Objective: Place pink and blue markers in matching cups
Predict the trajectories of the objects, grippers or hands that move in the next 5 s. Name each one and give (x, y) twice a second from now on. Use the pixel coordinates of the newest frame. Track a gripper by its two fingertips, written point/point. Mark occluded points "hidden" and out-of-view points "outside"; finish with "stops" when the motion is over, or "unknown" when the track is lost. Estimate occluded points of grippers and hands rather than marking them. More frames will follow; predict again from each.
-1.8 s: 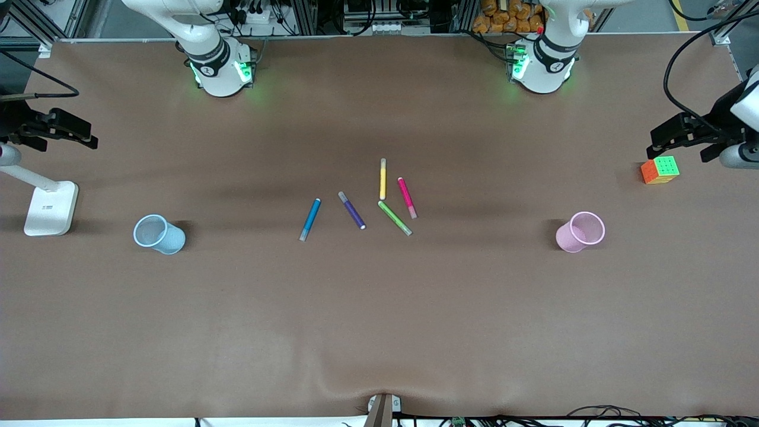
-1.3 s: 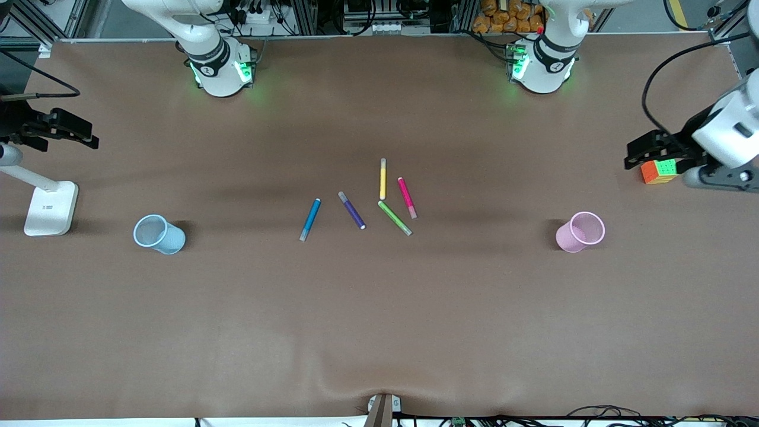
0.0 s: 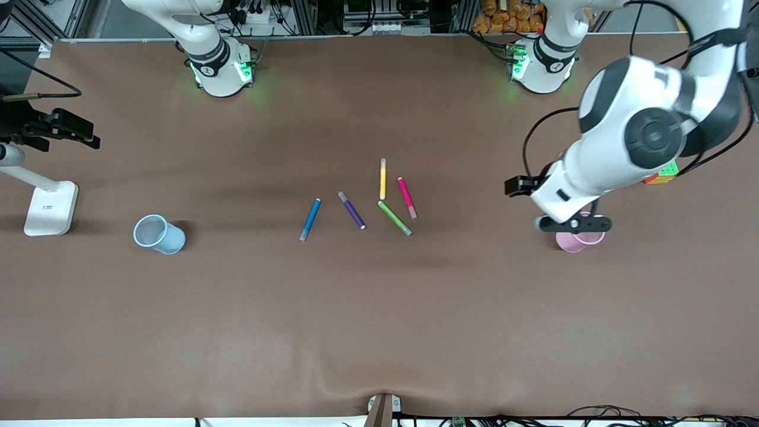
pink marker: (407, 198) (407, 198) (407, 198) (407, 198) (407, 198) (407, 198) (407, 198) (407, 198) (407, 199) (422, 206) (450, 213)
robot's left gripper: (515, 194)/(555, 194) (474, 201)/(512, 197) (449, 207)/(483, 201) (425, 208)/(456, 200) (415, 209)/(441, 200) (404, 215)/(428, 206) (404, 213)/(423, 206) (405, 213)/(420, 208) (410, 213)/(416, 211) (425, 219)/(431, 217) (461, 229)/(467, 227)
robot's right gripper: (50, 147)/(97, 144) (56, 148)/(102, 144) (71, 159)/(115, 151) (96, 170)/(138, 160) (130, 191)/(167, 180) (171, 192)/(206, 180) (209, 191)/(244, 182) (224, 191)/(259, 182) (239, 191)/(273, 182) (261, 198)/(294, 194) (267, 209)/(301, 211)

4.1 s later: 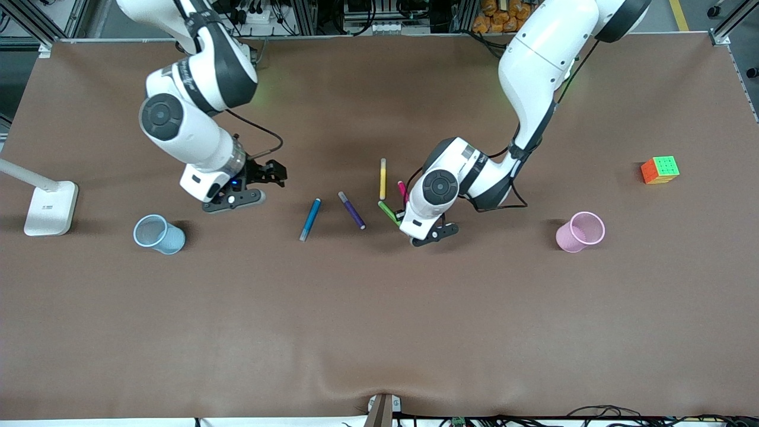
pink marker: (407, 200) (428, 207) (459, 214) (501, 219) (545, 225) hidden (589, 234) (588, 236) (587, 238) (584, 239) (579, 237)
blue marker: (311, 219) (311, 219) (311, 219) (311, 219) (311, 219) (311, 219) (311, 219) (290, 219) (267, 219) (237, 220) (196, 223)
robot's left gripper: (412, 215)/(417, 213) (436, 222)/(442, 220) (468, 231)/(474, 229) (512, 240)/(519, 239) (548, 246)/(555, 245) (569, 241)/(577, 242) (587, 243)/(595, 243) (594, 247)/(602, 248) (588, 250)/(595, 251) (585, 250)/(592, 251) (576, 248)/(600, 252)
robot's right gripper: (247, 192)/(281, 184) (261, 201)/(294, 199) (270, 216)/(303, 217) (275, 231)/(307, 232) (284, 236)/(314, 239) (290, 227)/(320, 232) (297, 228)/(315, 232) (303, 231)/(309, 232) (281, 237)/(287, 236) (238, 231)/(244, 229) (207, 232)/(212, 227)

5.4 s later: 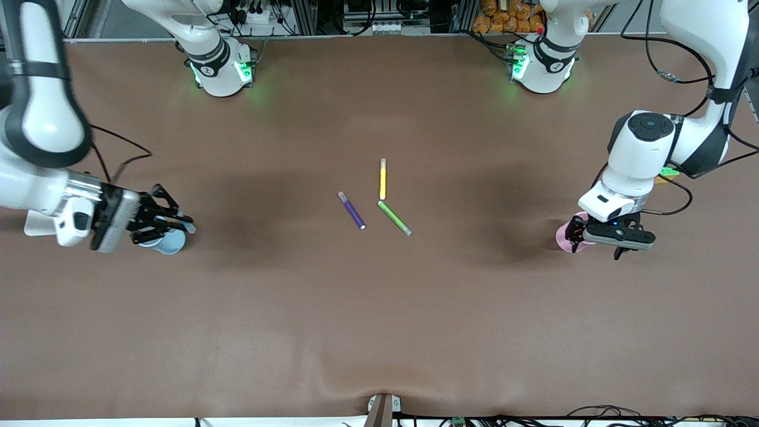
blue marker: (176, 222) (156, 217) (151, 220) (147, 224) (152, 231) (158, 237) stops
robot's left gripper: (577, 252)/(617, 258) (591, 264)/(633, 268) (588, 266)/(630, 270) (577, 255)/(619, 256) (585, 209)/(632, 207) (638, 158)/(689, 159) (642, 144)/(695, 146) (655, 141)/(709, 144) stops
robot's right gripper: (188, 228)/(192, 221) (170, 220)/(172, 213) (157, 224)/(158, 217) (152, 223)/(153, 217) (148, 233)/(151, 219) (141, 243)/(148, 208) (137, 240)/(146, 204) (126, 217)/(140, 183) (106, 195)/(129, 166) (98, 181)/(128, 160) (108, 174)/(144, 162)

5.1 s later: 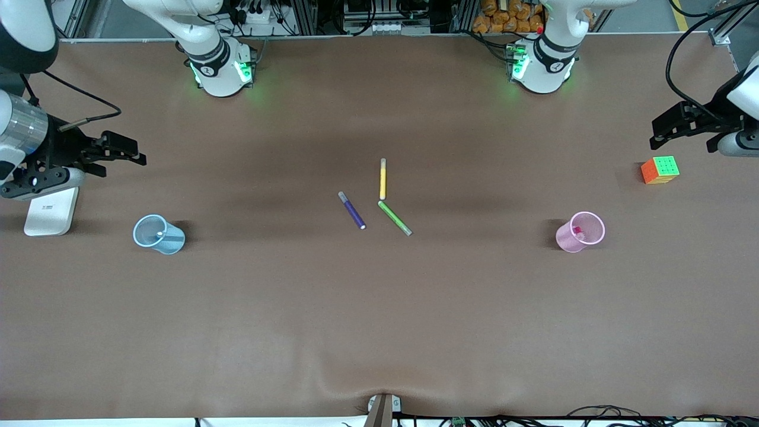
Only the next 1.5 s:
robot's right gripper: (107, 173)/(144, 161) (69, 151)/(113, 149) (38, 130)/(83, 134) (44, 139)/(86, 141)

